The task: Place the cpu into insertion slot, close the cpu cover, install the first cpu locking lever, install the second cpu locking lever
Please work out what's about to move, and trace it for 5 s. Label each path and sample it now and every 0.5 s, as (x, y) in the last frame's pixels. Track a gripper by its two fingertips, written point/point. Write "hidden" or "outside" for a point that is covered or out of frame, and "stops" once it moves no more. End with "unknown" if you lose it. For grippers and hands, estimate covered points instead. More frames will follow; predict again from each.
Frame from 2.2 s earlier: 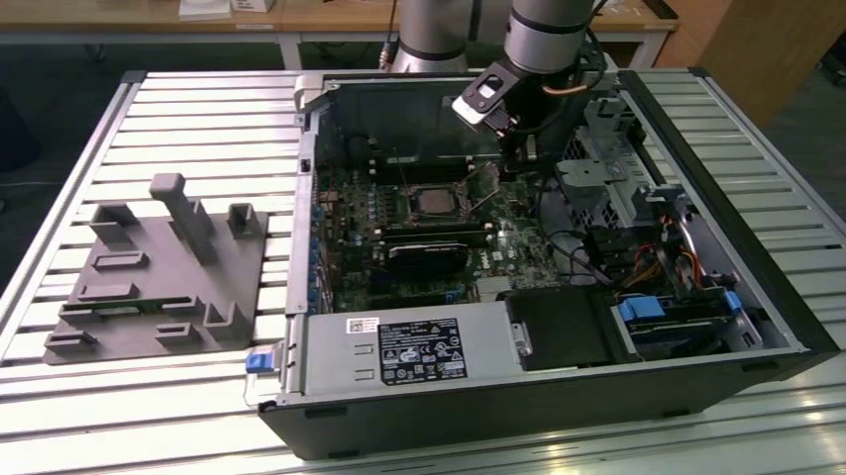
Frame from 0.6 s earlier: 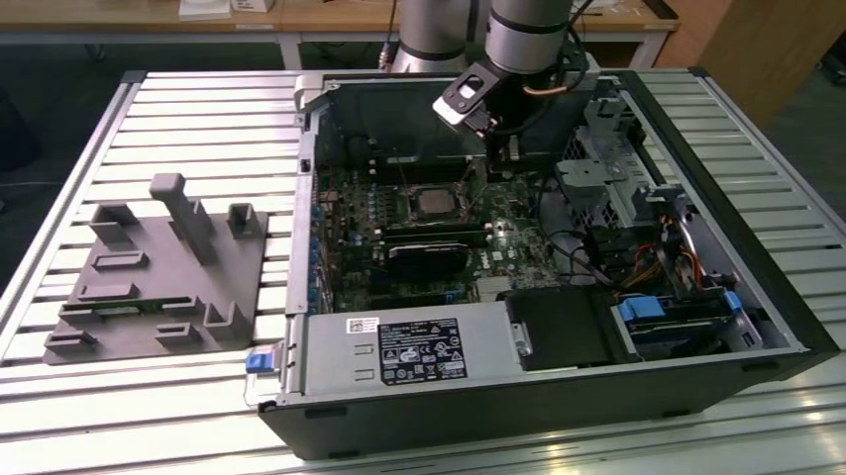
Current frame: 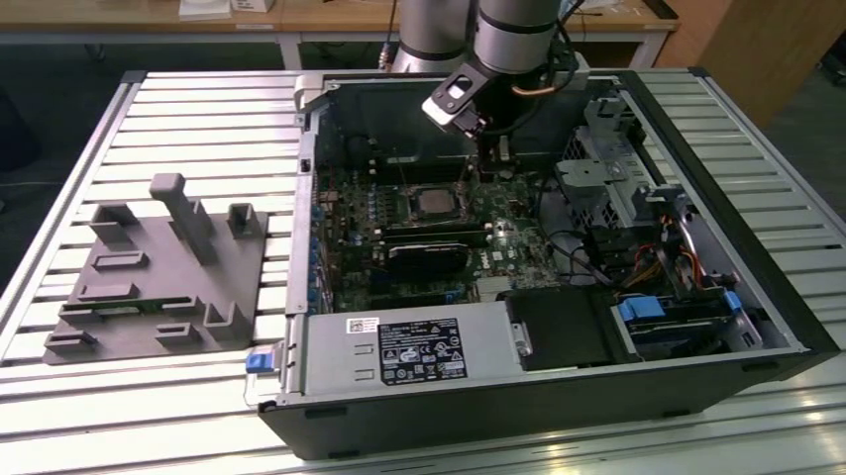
metal cpu locking lever: (464, 169) (461, 169) (458, 170) (455, 170) (449, 172) (446, 173) (443, 175) stops
gripper: (483, 188)/(483, 188) (478, 189)/(477, 188) (471, 189)/(471, 189) (465, 189)/(465, 189) (458, 190)/(458, 190) (451, 190)/(451, 190) (447, 191)/(447, 191) stops

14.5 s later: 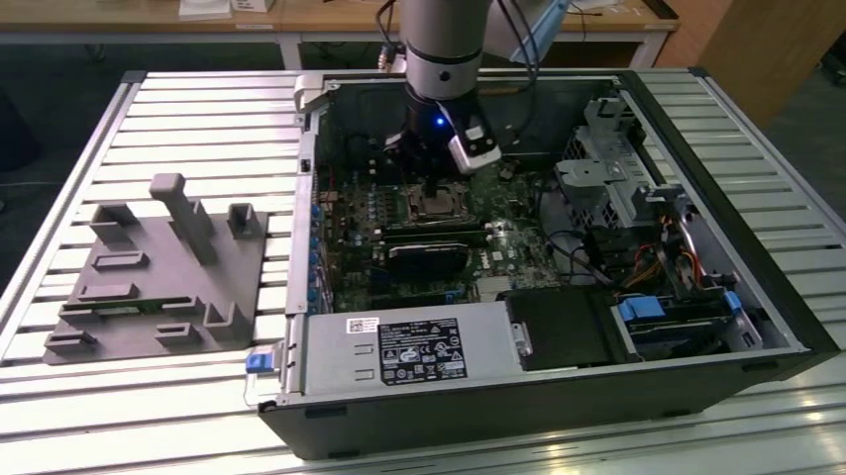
gripper: (431, 201)/(431, 200) (429, 203)/(428, 203) (424, 205)/(423, 205) (419, 207)/(419, 207) (416, 208)/(416, 208) (416, 209)/(416, 209) (417, 209)/(417, 209) (419, 209)/(419, 209) (420, 209)/(420, 209) (423, 209)/(422, 209) (427, 208)/(427, 208)

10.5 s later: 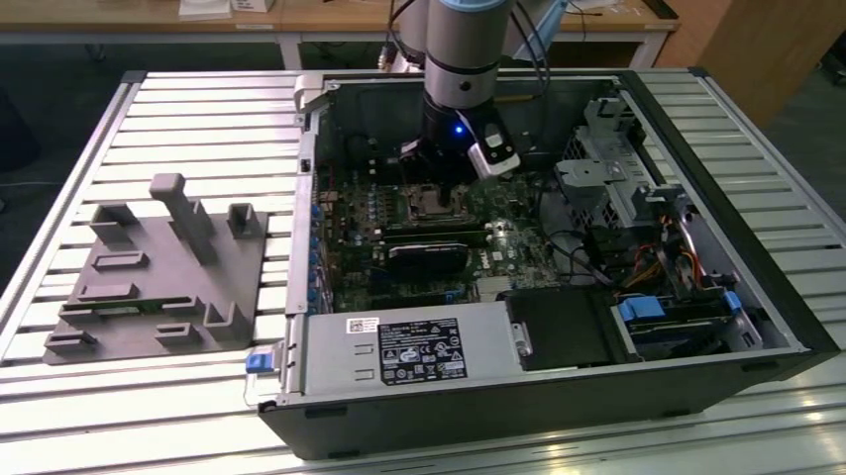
gripper: (444, 206)/(443, 206) (440, 205)/(440, 206) (429, 206)/(428, 206) (421, 207)/(420, 207) stops

